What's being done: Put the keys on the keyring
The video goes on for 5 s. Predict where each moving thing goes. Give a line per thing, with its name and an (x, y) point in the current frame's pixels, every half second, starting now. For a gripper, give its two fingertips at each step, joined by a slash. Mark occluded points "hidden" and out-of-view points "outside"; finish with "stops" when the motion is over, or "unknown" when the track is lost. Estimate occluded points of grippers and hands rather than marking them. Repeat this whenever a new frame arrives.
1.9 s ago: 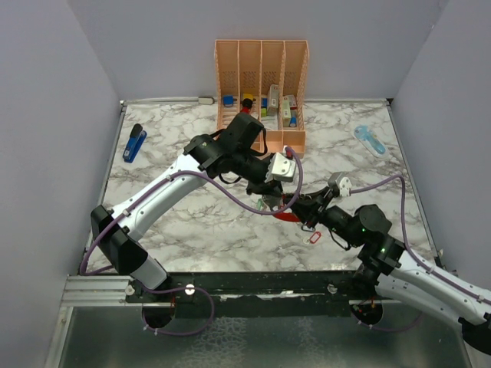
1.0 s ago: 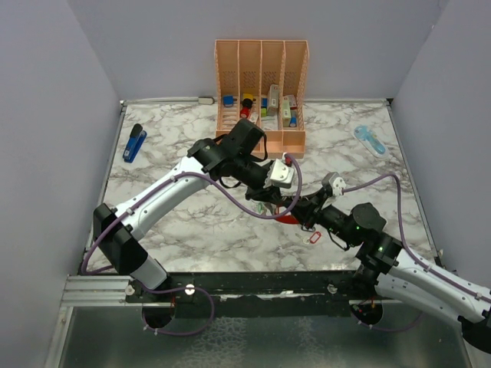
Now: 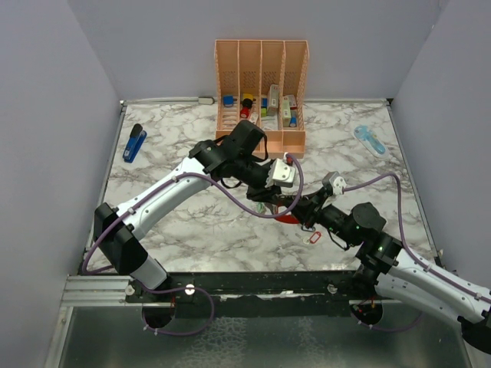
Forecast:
red-handled keyring with tagged keys: (284, 209) (284, 209) (283, 210) (285, 209) (286, 208) (287, 205) (290, 205) (291, 203) (289, 201) (275, 201) (259, 204)
robot's left gripper: (282, 196)/(280, 204) (282, 196)/(281, 201) (282, 198)/(281, 199) (284, 195)/(284, 196) (285, 193)/(285, 194) (287, 191)/(287, 192) (291, 189)/(291, 190) (291, 189)/(291, 190) (289, 189)/(289, 190) (276, 190)/(276, 191) (257, 188)/(256, 189)
robot's right gripper: (283, 200)/(285, 198) (283, 200)/(285, 198) (284, 200)/(286, 198) (288, 200)/(290, 198) (288, 198)/(290, 196) (290, 196)/(291, 194) (293, 195)/(295, 193) (294, 195)/(296, 193) (291, 198)/(296, 193) (295, 200)/(309, 189) (306, 209)/(319, 210)

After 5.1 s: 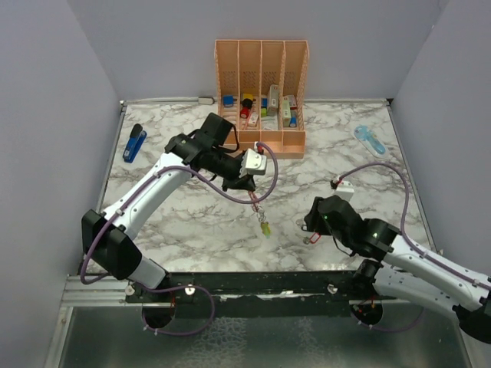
red-handled keyring with tagged keys: (256, 205) (248, 211) (246, 205) (249, 207) (249, 208) (250, 211) (255, 211) (259, 208) (262, 207) (264, 205) (266, 203)
key with black tag: (305, 226) hidden hidden hidden hidden (299, 209) (290, 212) (281, 216) (270, 219) (273, 216) (275, 210)
robot's left gripper: (256, 189)/(256, 189) (253, 195)/(253, 195) (253, 194)/(252, 195) (253, 195)/(252, 195) (253, 195)/(253, 195) (256, 200)/(256, 200) (269, 200)/(269, 201) (265, 208)/(264, 208) (266, 202)/(266, 202) (270, 198)/(270, 199) (272, 198)/(272, 198)
robot's right gripper: (306, 217)/(319, 219) (295, 227)/(308, 226) (295, 227)/(304, 226) (297, 226)/(301, 225) (300, 221)/(301, 221) (303, 206)/(304, 205) (295, 208)/(296, 207) (283, 205)/(284, 204) (275, 213)/(276, 212) (278, 211)/(279, 211) (275, 208)/(276, 207)

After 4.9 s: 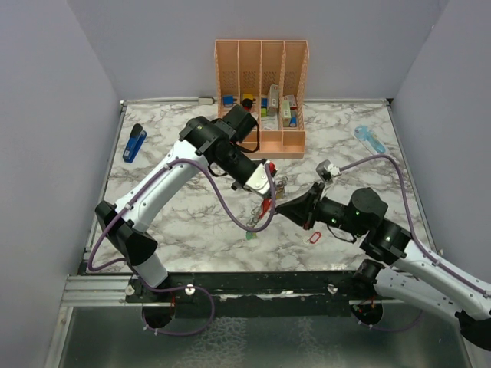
red-handled keyring with tagged keys: (266, 203) (266, 204) (266, 205) (269, 209) (270, 213) (270, 214) (271, 215) (268, 216) (265, 215) (267, 215) (269, 213)
key with black tag: (275, 211) (278, 209) (287, 217) (289, 224) (288, 221) (287, 219) (287, 217) (288, 232) (282, 233) stops
robot's left gripper: (272, 198)/(271, 198) (272, 199)/(272, 199) (271, 198)/(271, 198) (274, 203)/(274, 203) (275, 207)/(275, 207) (275, 207)/(275, 207) (275, 208)/(275, 208) (273, 208)/(273, 208) (267, 209)/(267, 209) (270, 209)/(270, 209) (276, 208)/(275, 209)
robot's right gripper: (276, 208)/(277, 207) (281, 204)/(281, 204) (292, 209)/(293, 209) (289, 223)/(290, 223) (289, 219)/(290, 219) (294, 215)/(294, 215) (291, 212)/(291, 211) (286, 227)/(287, 226) (288, 225)/(300, 221) (298, 206)/(316, 183) (280, 213)/(297, 186)

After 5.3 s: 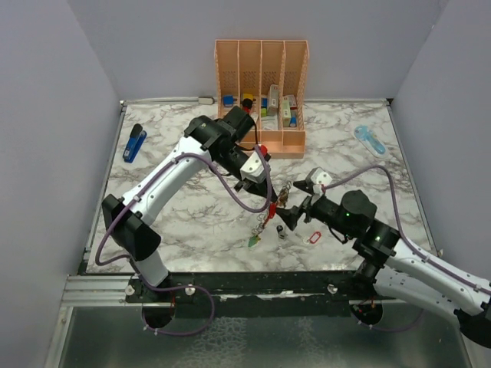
red-handled keyring with tagged keys: (271, 210) (262, 184) (263, 192) (258, 192) (259, 200) (261, 200) (259, 201) (260, 204) (262, 208) (263, 210) (268, 215)
robot's left gripper: (277, 199)/(276, 200) (265, 177)/(265, 177) (264, 182)/(264, 182) (263, 184)/(263, 184) (263, 189)/(263, 190) (265, 192)/(264, 192) (264, 192)/(264, 192) (265, 186)/(262, 191) (267, 182)/(261, 194) (273, 197)/(268, 206) (272, 194)/(267, 201)
robot's right gripper: (274, 206)/(293, 182) (278, 194)/(301, 173) (281, 198)/(299, 179) (276, 197)/(285, 185) (269, 201)/(276, 188) (266, 197)/(272, 186) (267, 193)/(268, 191) (269, 194)/(270, 193) (269, 195)/(270, 193) (267, 199)/(268, 197) (268, 199)/(269, 197)

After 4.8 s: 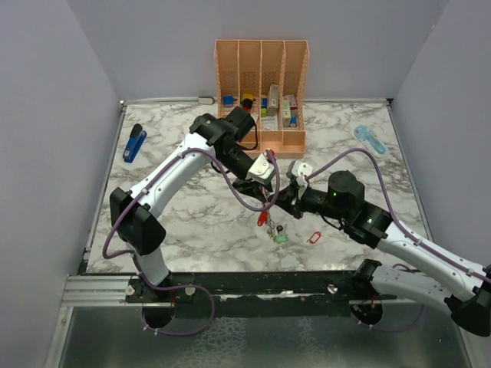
red-handled keyring with tagged keys: (267, 214) (269, 216) (273, 218) (270, 214) (270, 213) (264, 188) (258, 192) (254, 192) (251, 191) (248, 190) (244, 190)
robot's left gripper: (272, 193)/(267, 202) (270, 197)/(267, 201) (268, 199)/(268, 200) (266, 199)/(266, 199) (266, 195)/(266, 195) (257, 174)/(256, 174) (250, 189)/(250, 190) (246, 177)/(246, 178) (242, 177)/(242, 178) (241, 178)/(241, 179) (241, 185)/(242, 185)
robot's right gripper: (268, 199)/(269, 197) (269, 199)/(269, 198) (270, 199)/(270, 198) (277, 196)/(281, 190) (295, 188)/(307, 178) (285, 199)/(298, 193) (290, 227)/(301, 225) (283, 238)/(290, 236) (283, 239)/(287, 238) (283, 237)/(284, 237) (285, 226)/(286, 226)

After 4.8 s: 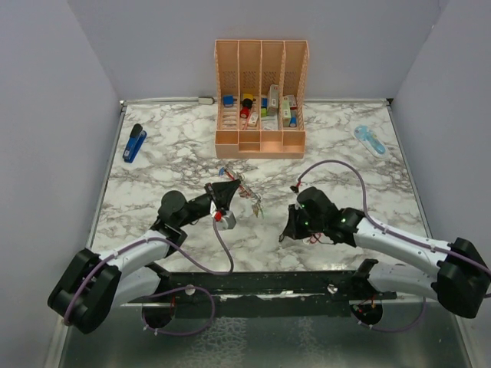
red-handled keyring with tagged keys: (242, 189) (247, 193) (249, 198) (250, 202) (250, 204) (251, 205) (251, 206) stops
key with black tag: (282, 237) (275, 218) (267, 211) (259, 206) (255, 205) (253, 206) (252, 208) (251, 210) stops
robot's left gripper: (241, 181)/(241, 181) (244, 187)/(244, 187) (247, 193)/(247, 193) (249, 197)/(249, 198) (249, 199)/(249, 199) (249, 199)/(249, 199) (249, 200)/(249, 200) (250, 200)/(250, 200) (250, 201)/(250, 202) (251, 201)/(251, 201) (254, 199)/(254, 199)
robot's right gripper: (284, 232)/(285, 232) (279, 214)/(280, 214) (266, 207)/(267, 206) (259, 202)/(259, 202) (255, 201)/(256, 200) (255, 202)/(255, 201) (254, 204)/(255, 204) stops

